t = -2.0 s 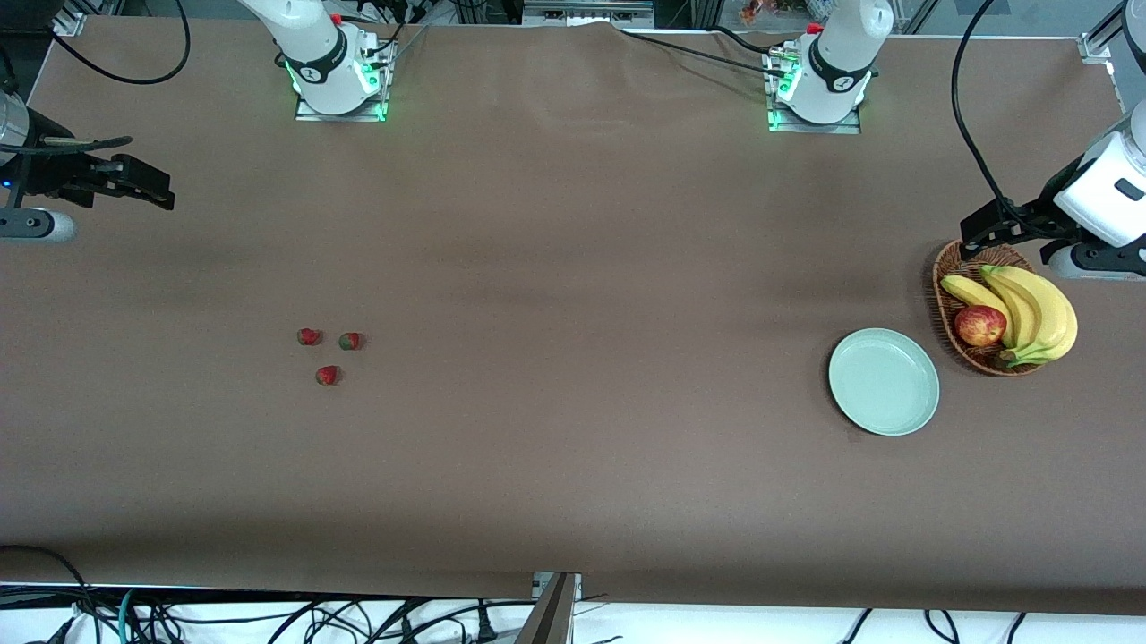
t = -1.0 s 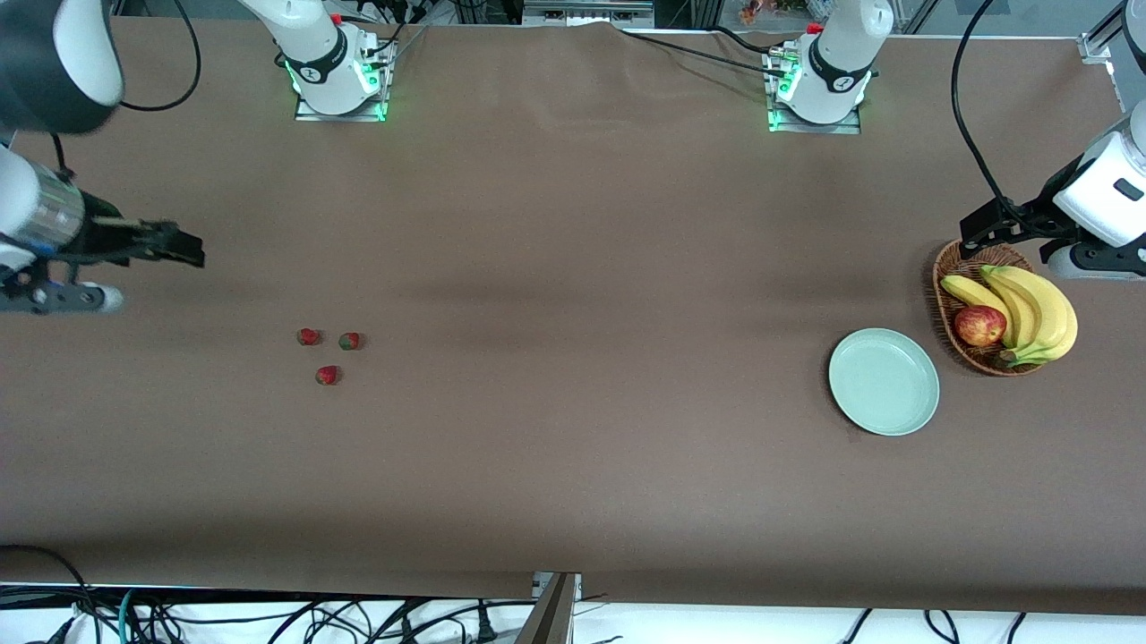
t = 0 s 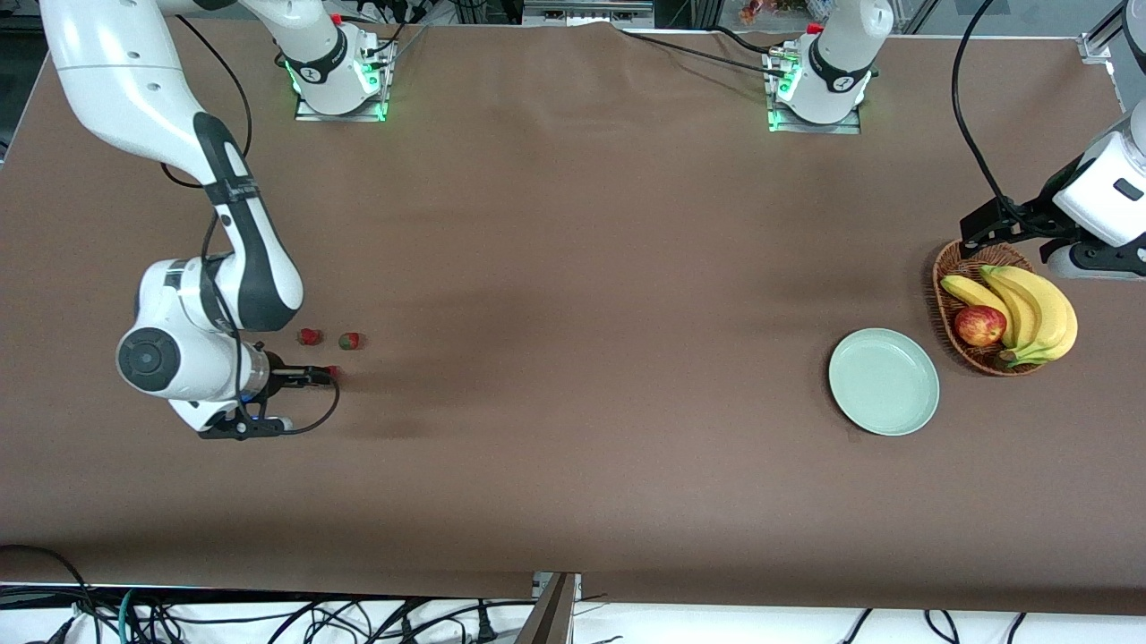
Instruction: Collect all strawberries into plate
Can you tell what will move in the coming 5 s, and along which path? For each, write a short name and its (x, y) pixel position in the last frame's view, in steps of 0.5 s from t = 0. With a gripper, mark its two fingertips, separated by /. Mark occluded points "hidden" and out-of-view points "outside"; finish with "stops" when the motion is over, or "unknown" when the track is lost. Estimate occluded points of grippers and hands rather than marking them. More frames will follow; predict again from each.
small red strawberry: (328, 376) (328, 376) (328, 376) (325, 382) hidden hidden hidden (677, 320) (677, 320) (677, 320) hidden
robot's left gripper: (961, 254)/(1035, 256) (961, 254)/(1035, 256) (961, 254)/(1035, 256) (961, 254)/(1035, 256) (962, 254)/(1036, 256) (962, 254)/(1036, 256) (962, 254)/(1036, 256) (962, 253)/(1036, 257) (961, 253)/(1036, 257) (960, 252)/(1035, 256) (907, 288)/(972, 293)
robot's right gripper: (271, 381)/(321, 380) (294, 378)/(340, 377) (304, 373)/(339, 372) (315, 380)/(331, 379) (414, 393)/(431, 393) (576, 353)/(592, 354) (657, 309)/(674, 308) (630, 324)/(677, 324) (515, 385)/(564, 386) (385, 391)/(436, 388) (325, 378)/(376, 375)

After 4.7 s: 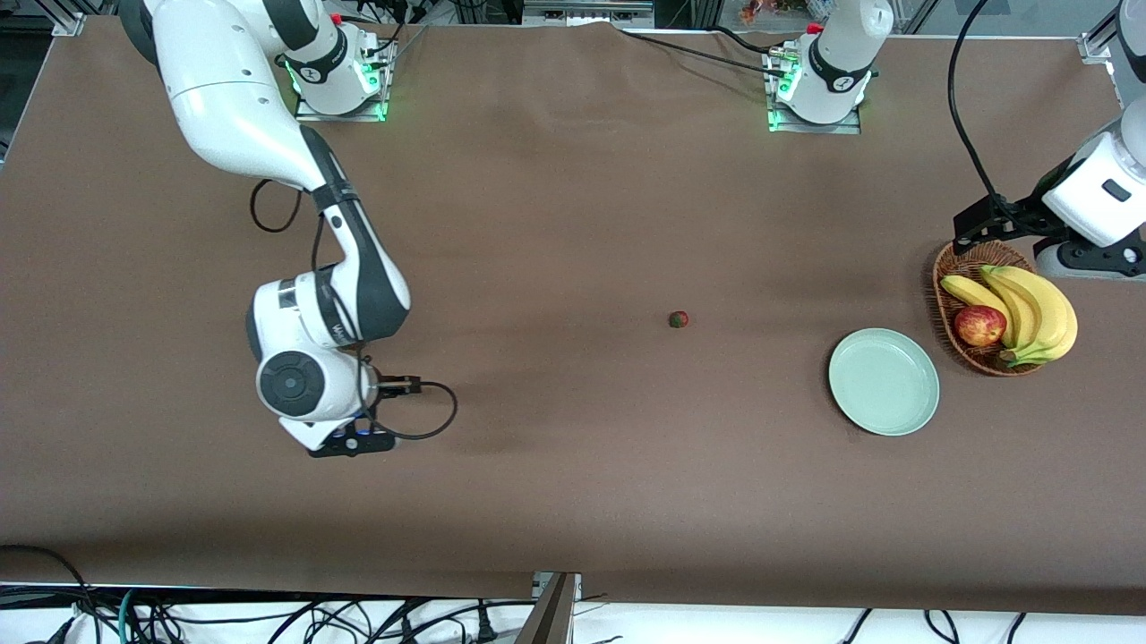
small red strawberry: (677, 320) hidden hidden hidden hidden hidden hidden hidden hidden hidden (894, 381)
small red strawberry: hidden hidden hidden (351, 340) (351, 340) (360, 349) (376, 367) hidden hidden hidden (682, 340)
robot's left gripper: (953, 250)/(1027, 255) (873, 318)/(934, 324) (699, 338)/(747, 347) (672, 317)/(720, 313) (659, 313)/(701, 307) (667, 317)/(688, 315) (687, 321)/(703, 319) (807, 341)/(825, 346) (878, 359)/(893, 369) (863, 355)/(900, 384) (792, 341)/(837, 363)
robot's right gripper: (350, 391)/(402, 387) (325, 370)/(374, 366) (328, 342)/(375, 339) (322, 338)/(369, 337) (333, 338)/(365, 338) (347, 343)/(362, 343) (395, 372)/(411, 373) (493, 383)/(509, 386) (618, 353)/(633, 354) (654, 326)/(679, 326) (585, 360)/(634, 362)

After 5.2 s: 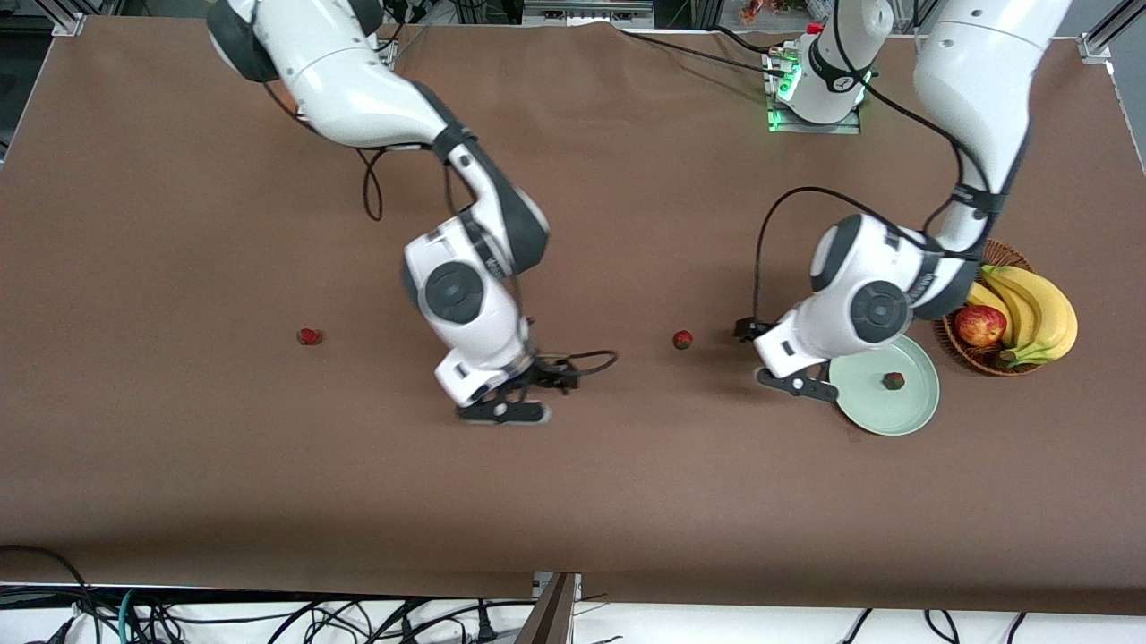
small red strawberry: (308, 336) hidden (308, 336) (308, 336) (308, 336) (308, 336) (334, 340) (437, 354) (540, 369) (595, 368) (625, 359)
robot's left gripper: (747, 337)/(793, 349) (655, 332)/(700, 326) (662, 337)/(706, 334) (691, 342)/(707, 341) (803, 351)/(820, 356) (857, 353)/(882, 365) (836, 346)/(881, 369) (836, 349)/(882, 371) (833, 348)/(879, 371) (796, 344)/(841, 365) (796, 345)/(842, 364)
robot's right gripper: (513, 388)/(564, 389) (374, 395)/(426, 392) (280, 387)/(330, 377) (278, 357)/(325, 348) (281, 340)/(327, 332) (293, 337)/(321, 332) (301, 337)/(319, 334) (378, 377)/(396, 376) (529, 383)/(546, 386) (640, 344)/(658, 344) (641, 337)/(680, 338)

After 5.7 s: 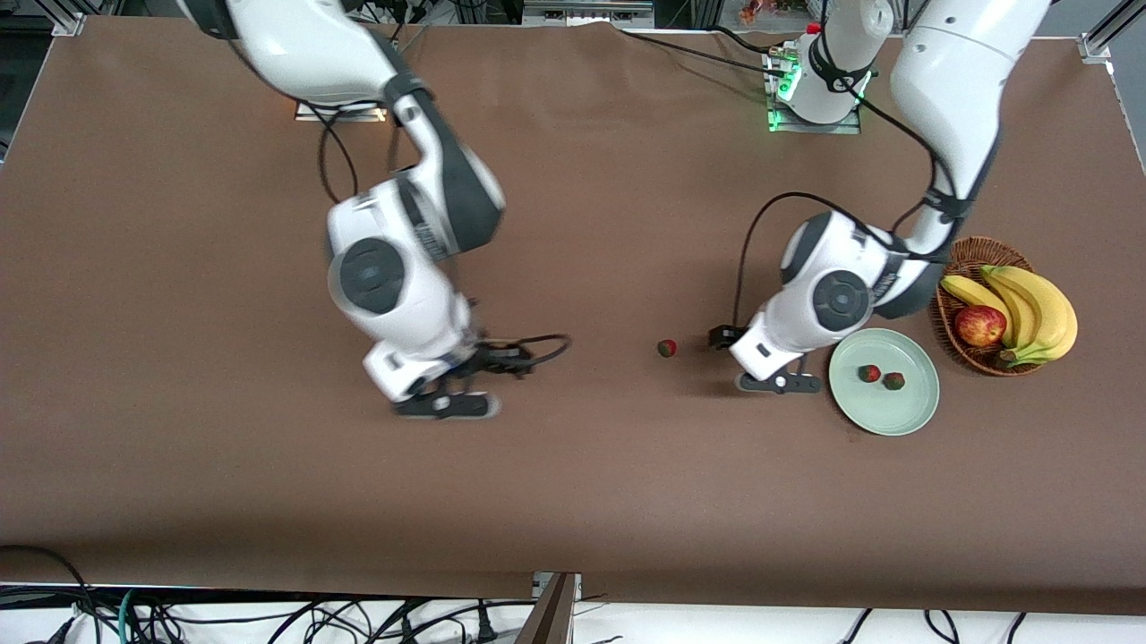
small red strawberry: (666, 347) hidden hidden hidden hidden hidden hidden hidden hidden (913, 394) (913, 394)
robot's left gripper: (723, 344)/(770, 347) (659, 343)/(704, 335) (656, 345)/(698, 338) (668, 345)/(686, 342) (700, 344)/(717, 342) (790, 348)/(807, 351) (868, 370)/(886, 381) (851, 362)/(896, 391) (885, 351)/(944, 374) (940, 297)/(1012, 316) (991, 231)/(1068, 239)
robot's right gripper: (464, 372)/(520, 373) (283, 368)/(344, 367) (147, 313)/(213, 315) (92, 241)/(166, 243) (106, 215)/(180, 216) stops

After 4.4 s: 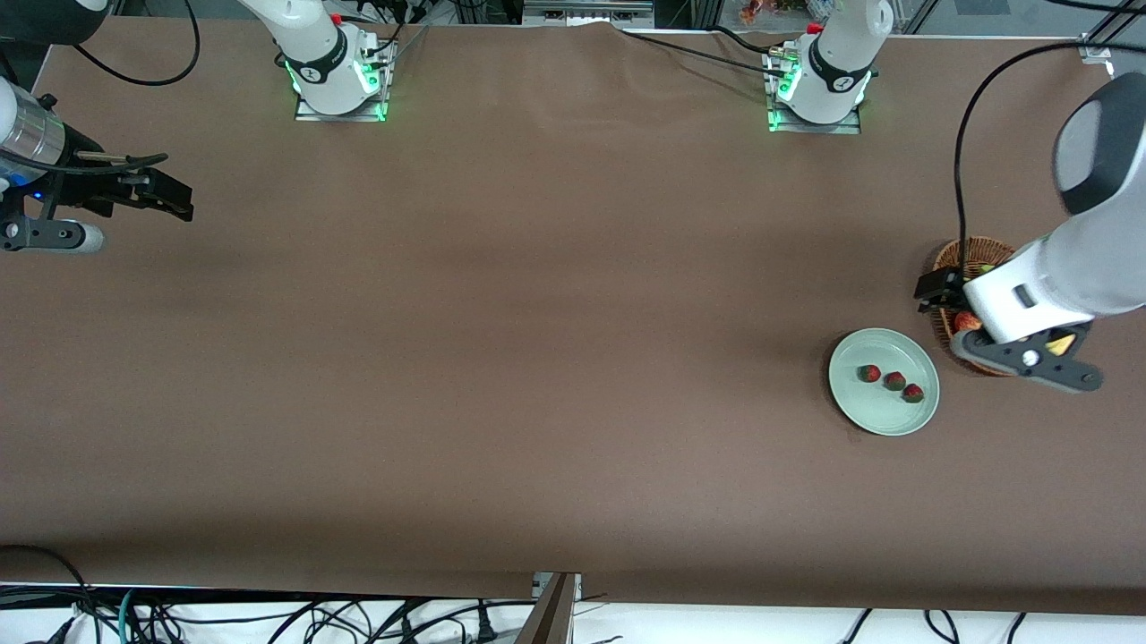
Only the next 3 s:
robot's left gripper: (925, 306)/(995, 329) (993, 250)/(1069, 259) (968, 212)/(1041, 221) (954, 220)/(1025, 229) stops

